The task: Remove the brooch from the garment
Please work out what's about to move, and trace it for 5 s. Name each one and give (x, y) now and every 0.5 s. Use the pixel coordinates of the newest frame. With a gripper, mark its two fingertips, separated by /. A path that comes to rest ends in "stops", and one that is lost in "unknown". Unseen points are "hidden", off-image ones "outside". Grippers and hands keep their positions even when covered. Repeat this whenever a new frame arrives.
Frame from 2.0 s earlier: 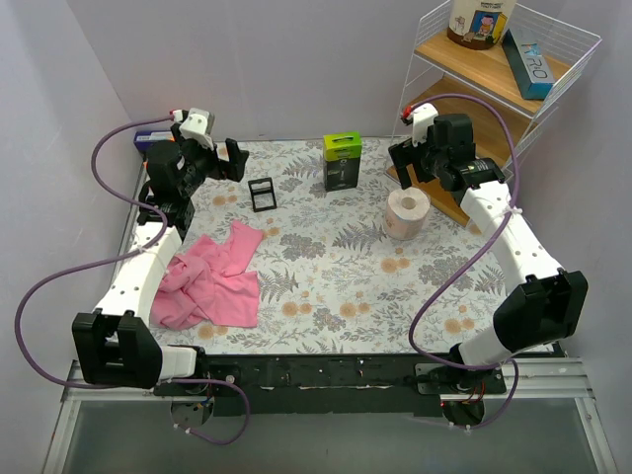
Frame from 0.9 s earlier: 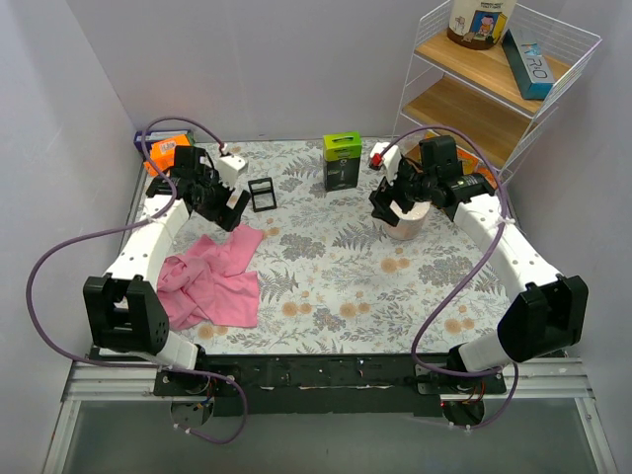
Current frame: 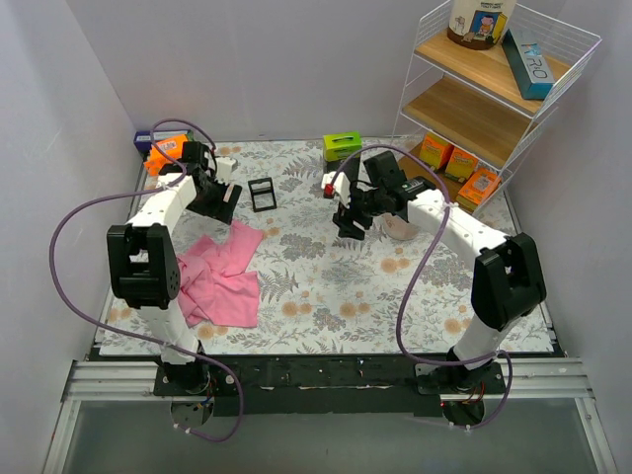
pink T-shirt: (207, 280) (207, 280) (207, 280) (207, 280) (207, 280) (226, 279) (264, 269) (275, 267) (275, 267) (276, 265) (278, 252)
robot's left gripper: (206, 215)/(231, 223) (235, 234)/(244, 235) (277, 247)/(278, 247) (241, 216)/(263, 222) (235, 231)/(246, 233) (294, 243)/(296, 244) (294, 217)/(307, 227) (265, 233)/(276, 250) (280, 290)/(277, 311) (276, 316)/(271, 330) (260, 252)/(261, 255)
robot's right gripper: (339, 235)/(343, 214) (346, 239)/(351, 218) (353, 240)/(359, 219) (356, 239)/(363, 217) (355, 239)/(362, 218) (361, 238)/(367, 218) (361, 248)/(365, 225) (341, 254)/(341, 232) (332, 248)/(332, 232) (330, 243)/(331, 231) (338, 229)/(338, 229)

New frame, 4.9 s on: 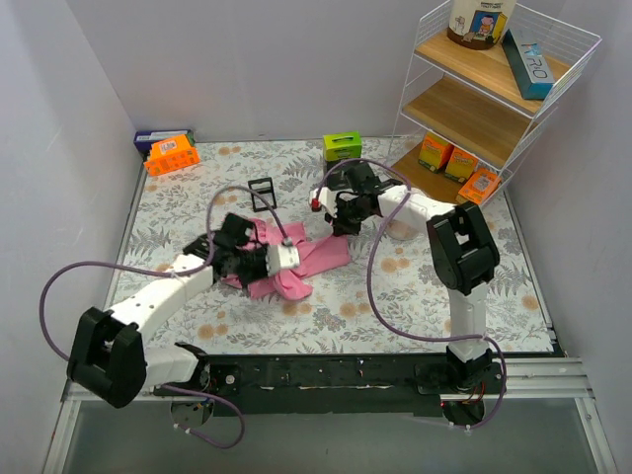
pink T-shirt: (280, 258) (265, 220) (247, 175) (236, 145) (234, 139) (240, 152) (253, 166) (259, 155) (257, 198) (296, 251) (278, 233)
small black display box: (262, 195) (262, 195) hidden hidden hidden hidden hidden hidden (249, 193) stops
robot's left gripper: (266, 275)/(267, 277) (190, 159)/(193, 161) (60, 80)/(64, 81) (26, 11)/(31, 12) outside (28, 1)/(34, 4) (68, 21)/(72, 23) (78, 24)/(82, 26) (130, 135)/(134, 138) (199, 249)/(201, 251) (173, 175)/(176, 177)
robot's right gripper: (335, 233)/(335, 233) (357, 178)/(357, 178) (387, 143)/(387, 143) (402, 83)/(402, 83) (424, 68)/(424, 68) (444, 70)/(444, 70) (431, 86)/(431, 86) (422, 86)/(422, 86) (432, 157)/(432, 157) (419, 233)/(419, 233) (395, 175)/(395, 175)

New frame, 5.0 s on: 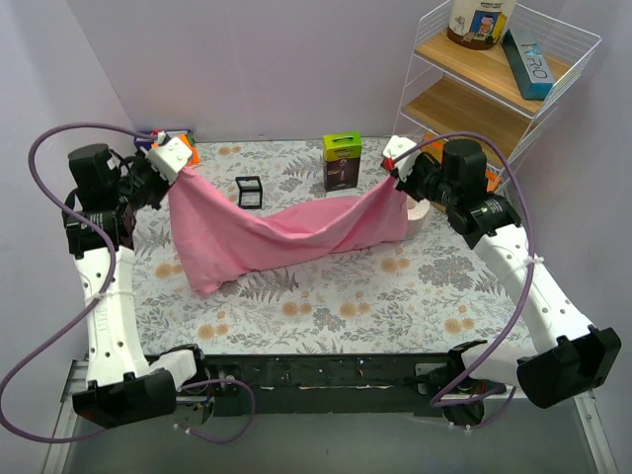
pink T-shirt: (276, 232) (287, 227) (308, 250) (308, 265) stops
robot's left gripper: (172, 170)/(174, 172) (169, 163)/(171, 166) (216, 262)/(218, 264) (220, 249)/(237, 269) (194, 262)/(212, 264) (183, 272)/(200, 271) (200, 273)/(204, 273) (201, 270)/(204, 270) (201, 271)/(208, 271) (213, 269)/(215, 269) (249, 264)/(251, 264)
robot's right gripper: (395, 171)/(395, 171) (409, 180)/(409, 180) (406, 264)/(407, 258) (395, 258)/(397, 244) (366, 232)/(369, 222) (362, 241)/(364, 232) (370, 251)/(372, 241) stops

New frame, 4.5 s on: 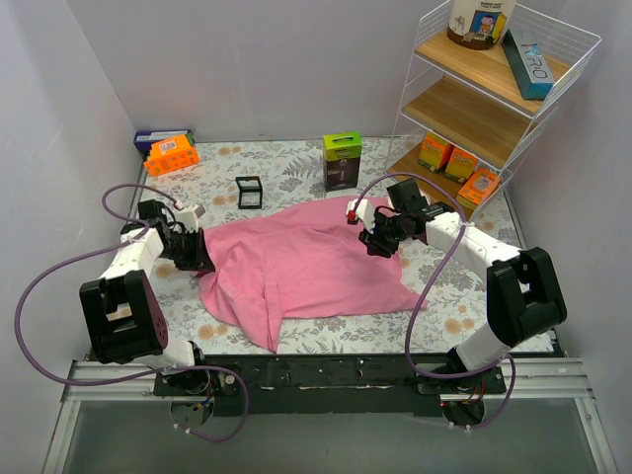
small brooch: hidden hidden hidden hidden hidden (265, 271) (265, 271) (265, 271) hidden (273, 259) (286, 260)
robot's left gripper: (214, 269)/(216, 269) (250, 263)/(252, 263) (276, 272)/(281, 273) (279, 252)/(291, 261) (276, 267)/(287, 275) (246, 272)/(258, 283) (244, 278)/(255, 288) (244, 279)/(253, 288) (245, 287)/(251, 293) (248, 291)/(253, 298) (262, 284)/(271, 299)
robot's right gripper: (368, 253)/(371, 244) (368, 253)/(371, 244) (368, 253)/(370, 244) (361, 252)/(362, 243) (321, 233)/(324, 226) (288, 254)/(289, 244) (269, 263)/(270, 252) (269, 269)/(270, 257) (269, 265)/(270, 259) (274, 256)/(274, 256) (290, 257)/(290, 257)

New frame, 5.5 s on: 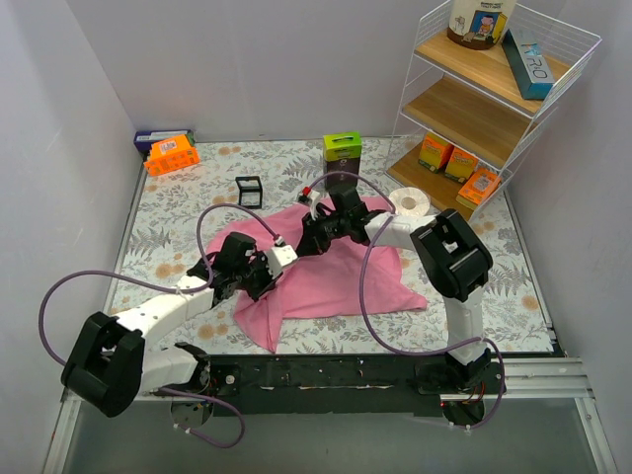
robot's left gripper: (274, 285)/(275, 287) (288, 289)/(289, 291) (293, 298)/(296, 308) (301, 263)/(306, 268) (289, 258)/(292, 268) (290, 262)/(284, 270) (293, 271)/(287, 276) (292, 276)/(287, 280) (292, 278)/(286, 282) stops
robot's right gripper: (295, 254)/(295, 254) (300, 251)/(300, 251) (306, 259)/(310, 256) (340, 217)/(347, 212) (351, 222)/(359, 215) (371, 224)/(378, 216) (380, 233)/(387, 226) stops

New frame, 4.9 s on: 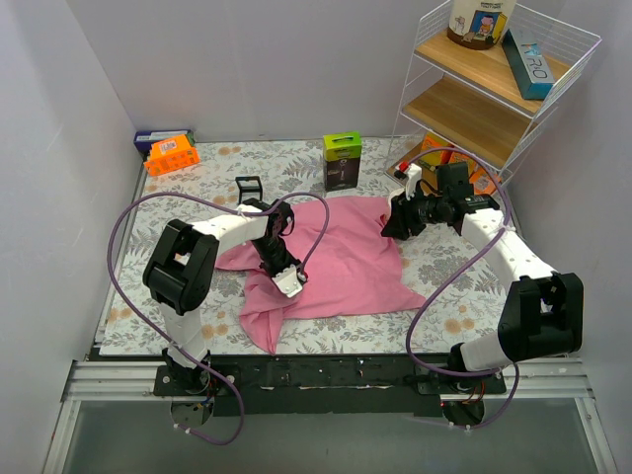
robot's left gripper: (292, 281)/(287, 285) (292, 283)/(287, 286) (299, 265)/(290, 276) (296, 267)/(299, 271) (290, 274)/(297, 277) (286, 271)/(293, 274) (287, 273)/(293, 276) (289, 274)/(294, 277) (286, 276)/(292, 280) stops

